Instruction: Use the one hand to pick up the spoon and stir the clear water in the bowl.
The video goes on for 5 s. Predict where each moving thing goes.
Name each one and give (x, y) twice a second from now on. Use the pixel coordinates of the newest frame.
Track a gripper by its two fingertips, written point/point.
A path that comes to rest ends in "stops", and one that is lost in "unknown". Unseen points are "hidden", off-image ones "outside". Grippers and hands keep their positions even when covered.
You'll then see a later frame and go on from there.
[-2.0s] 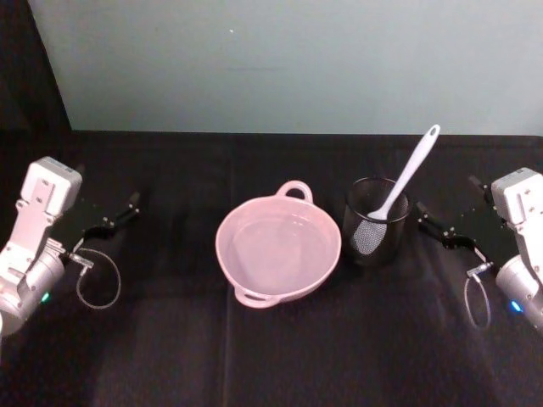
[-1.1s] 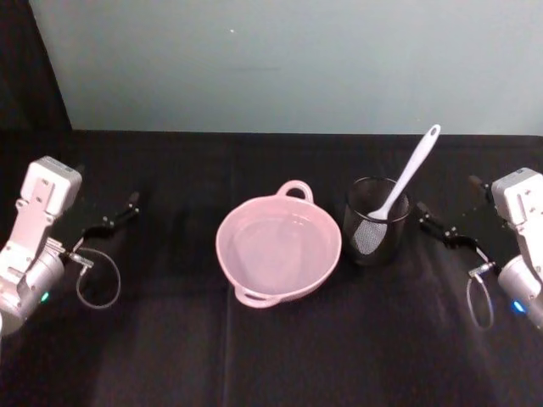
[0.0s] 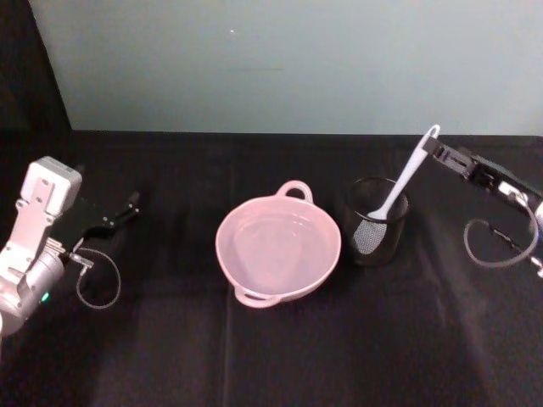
white silicone spoon: (396, 190) (396, 190) (396, 190) (396, 190) (395, 187) (405, 149) (376, 108) (310, 144) (272, 185) (255, 202) (263, 177)
robot's right gripper: (425, 144)/(455, 153) (404, 138)/(434, 146) (404, 138)/(434, 145) (410, 139)/(427, 143) (419, 142)/(423, 143) (425, 106)/(430, 104) (413, 27)/(419, 24) (298, 107)/(302, 103) (278, 156)/(282, 151) (250, 162)/(255, 157) (255, 138)/(261, 133)

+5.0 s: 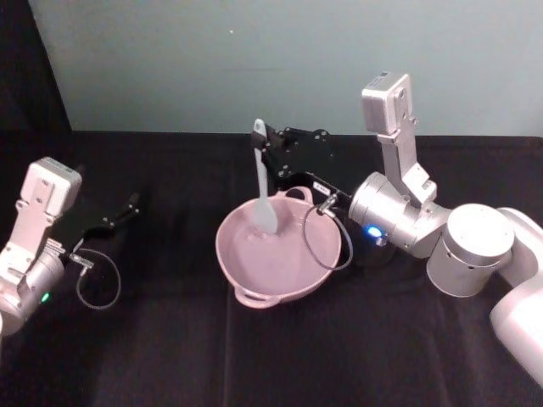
white silicone spoon: (263, 177) (289, 185) (269, 202) (256, 195) (279, 179) (283, 180) (266, 178) (267, 178) (296, 183) (266, 201) (259, 185)
robot's right gripper: (255, 138)/(261, 133) (282, 146)/(288, 141) (267, 166)/(272, 161) (244, 143)/(250, 139) (275, 129)/(281, 125) (281, 156)/(287, 151) (248, 156)/(253, 151) (268, 127)/(274, 123) (298, 140)/(304, 136) (261, 177)/(266, 172) (254, 144)/(260, 140)

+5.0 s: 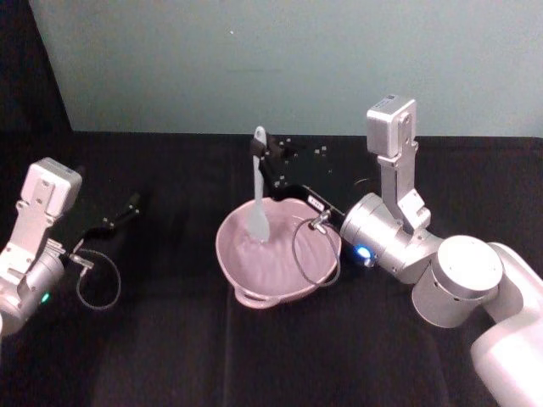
white silicone spoon: (259, 185) (292, 174) (284, 201) (260, 194) (282, 174) (296, 195) (265, 216) (274, 186) (300, 182) (285, 212) (256, 213)
robot's right gripper: (254, 144)/(260, 140) (292, 135)/(298, 131) (285, 158)/(291, 154) (253, 151)/(259, 147) (285, 126)/(292, 123) (296, 159)/(302, 155) (245, 176)/(251, 172) (269, 140)/(275, 137) (296, 140)/(302, 136) (277, 171)/(282, 166) (239, 169)/(245, 164)

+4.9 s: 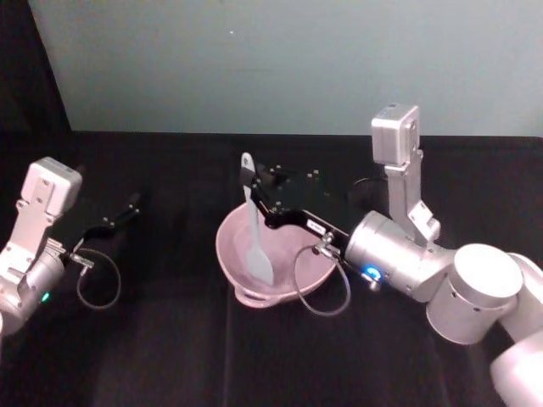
white silicone spoon: (255, 220) (262, 186) (286, 176) (309, 165) (337, 158) (371, 153) (405, 149) (399, 167) (394, 184) stops
robot's right gripper: (243, 175)/(248, 170) (255, 142)/(261, 139) (283, 132)/(290, 129) (301, 134)/(307, 131) (370, 78)/(376, 77) (435, 75)/(440, 76) (429, 101)/(433, 102) (421, 123)/(425, 124) (416, 133)/(420, 134) (415, 134)/(420, 136) (406, 131)/(425, 135)

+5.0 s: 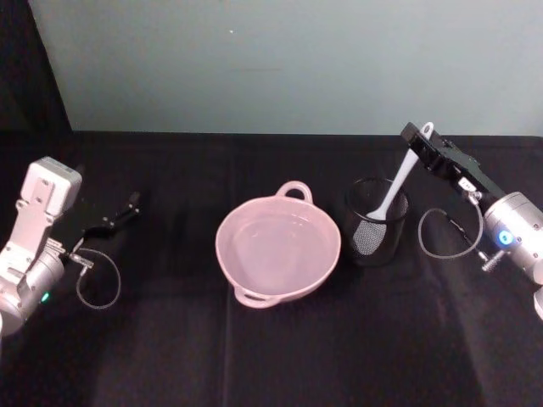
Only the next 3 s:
robot's right gripper: (406, 131)/(425, 135) (398, 131)/(432, 137) (400, 146)/(442, 137) (423, 172)/(472, 153) (468, 200)/(523, 185) (478, 208)/(532, 198) (477, 209)/(531, 198)

